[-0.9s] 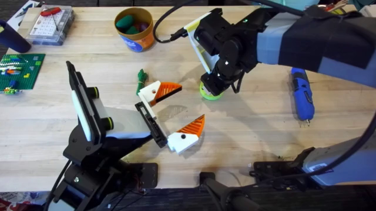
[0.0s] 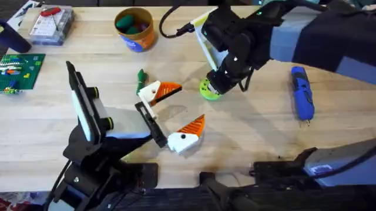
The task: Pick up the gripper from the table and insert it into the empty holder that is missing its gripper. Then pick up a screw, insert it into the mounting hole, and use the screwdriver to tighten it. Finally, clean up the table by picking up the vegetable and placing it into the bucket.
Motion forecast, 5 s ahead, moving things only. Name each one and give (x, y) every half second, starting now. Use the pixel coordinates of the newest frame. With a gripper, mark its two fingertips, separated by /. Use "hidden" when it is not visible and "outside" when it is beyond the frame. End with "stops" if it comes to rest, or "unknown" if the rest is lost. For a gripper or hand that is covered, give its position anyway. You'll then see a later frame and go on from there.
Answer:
robot's right gripper: (220, 89)/(220, 89) (225, 90)/(225, 90) (219, 101)/(243, 86) (219, 101)/(243, 86) (218, 97)/(241, 86) (216, 94)/(234, 85) (216, 91)/(228, 85) (219, 91)/(227, 87) (219, 91)/(224, 89) (219, 91)/(223, 89) (221, 90)/(221, 90)

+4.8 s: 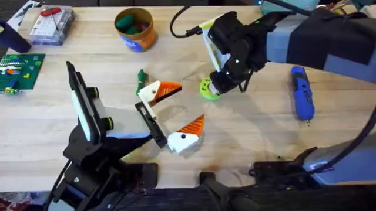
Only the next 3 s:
robot's right gripper: (220, 90)/(222, 90) (221, 90)/(221, 90) (222, 84)/(222, 84) (227, 58)/(227, 58) (224, 50)/(224, 50) (190, 55)/(190, 55) (165, 75)/(165, 75)

